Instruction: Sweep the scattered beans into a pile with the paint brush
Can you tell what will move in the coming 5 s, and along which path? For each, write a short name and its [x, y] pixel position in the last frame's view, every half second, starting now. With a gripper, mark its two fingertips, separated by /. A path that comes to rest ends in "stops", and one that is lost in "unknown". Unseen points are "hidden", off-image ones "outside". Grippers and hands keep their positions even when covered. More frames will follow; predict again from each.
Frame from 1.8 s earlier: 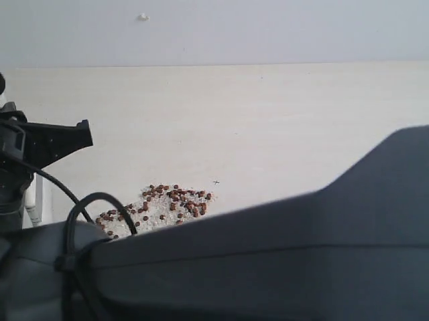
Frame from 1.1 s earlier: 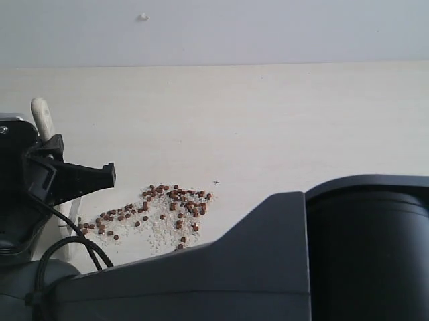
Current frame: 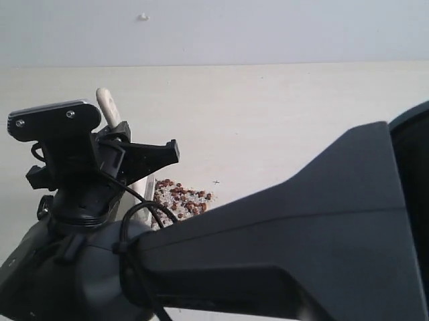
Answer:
wide white paint brush: [131, 181] [123, 197] [115, 214] [119, 229] [156, 237] [154, 213] [160, 199] [172, 199] [186, 260] [185, 211] [232, 170]
brown beans and white grains: [180, 214] [179, 214] [178, 214] [178, 214] [176, 213] [177, 206] [178, 204] [178, 203] [178, 203] [179, 198] [180, 197]
robot's right gripper: [116, 129]/[124, 128] [38, 116]/[47, 111] [55, 143]/[62, 135] [79, 195]/[85, 186] [125, 197]/[129, 189] [123, 172]/[127, 166] [141, 137]/[145, 132] [131, 163]/[133, 155] [160, 254]/[159, 244] [142, 185]/[143, 177] [130, 151]/[132, 143]

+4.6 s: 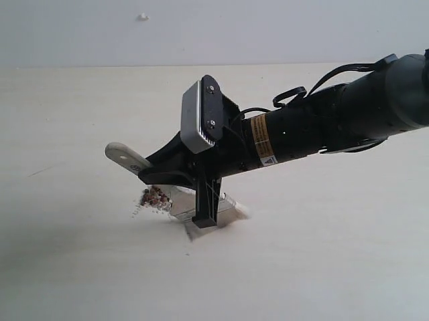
wide white paint brush: [184, 196] [244, 163] [304, 130] hidden [234, 171] [205, 166] [191, 142] [187, 148] [185, 159] [182, 157] [216, 131]
robot's right gripper: [142, 178]/[143, 171] [140, 124]/[142, 117] [237, 72]/[244, 67] [273, 23]/[284, 20] [219, 130]/[226, 127] [185, 122]/[193, 120] [165, 104]/[173, 102] [164, 111]/[171, 108] [163, 122]/[171, 120] [154, 114]/[162, 112] [162, 89]/[169, 84]

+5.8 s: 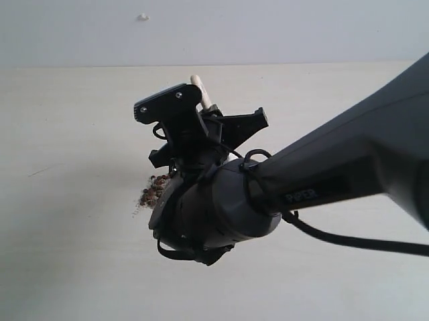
wide white paint brush: [220, 148] hidden [176, 148] [180, 128] [179, 128] [174, 153] [174, 162] [197, 140] [248, 128] [285, 159] [298, 203]
robot's right gripper: [207, 116]/[214, 113] [173, 114]/[180, 111] [147, 120]/[154, 117] [158, 86]/[166, 83] [160, 92]/[168, 88] [162, 134]/[169, 130] [153, 132]/[160, 129] [162, 95]/[171, 92] [228, 68]/[234, 67] [270, 104]/[272, 108] [270, 142]/[272, 146]

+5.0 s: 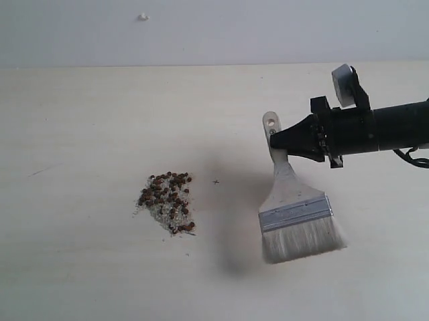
wide white paint brush: [298, 203] [289, 224] [288, 226] [288, 227] [287, 229] stops
robot's right gripper: [270, 142]/[272, 146] [272, 173]/[275, 176] [266, 171]/[272, 176] [281, 146]/[292, 152] [356, 122]/[356, 122] outside outside outside outside outside outside

